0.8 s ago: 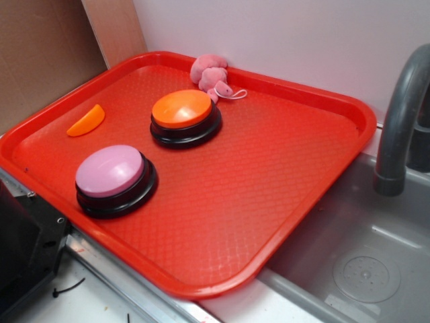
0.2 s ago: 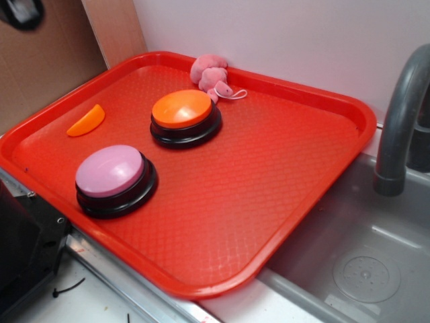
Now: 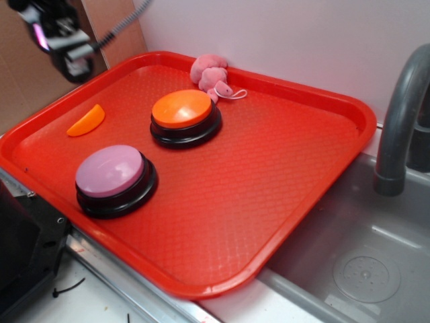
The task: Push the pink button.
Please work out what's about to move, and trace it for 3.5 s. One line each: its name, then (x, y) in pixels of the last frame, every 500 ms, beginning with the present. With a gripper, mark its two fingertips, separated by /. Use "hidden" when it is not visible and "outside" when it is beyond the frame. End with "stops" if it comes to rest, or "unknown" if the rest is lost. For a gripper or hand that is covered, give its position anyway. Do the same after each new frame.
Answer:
robot's right gripper: (54, 49)/(79, 69) (93, 129)/(107, 160) (113, 146)/(125, 179) (127, 146)/(139, 178) (112, 131)/(125, 162) (102, 118)/(116, 148) (97, 107)/(111, 136) (93, 100)/(107, 129)

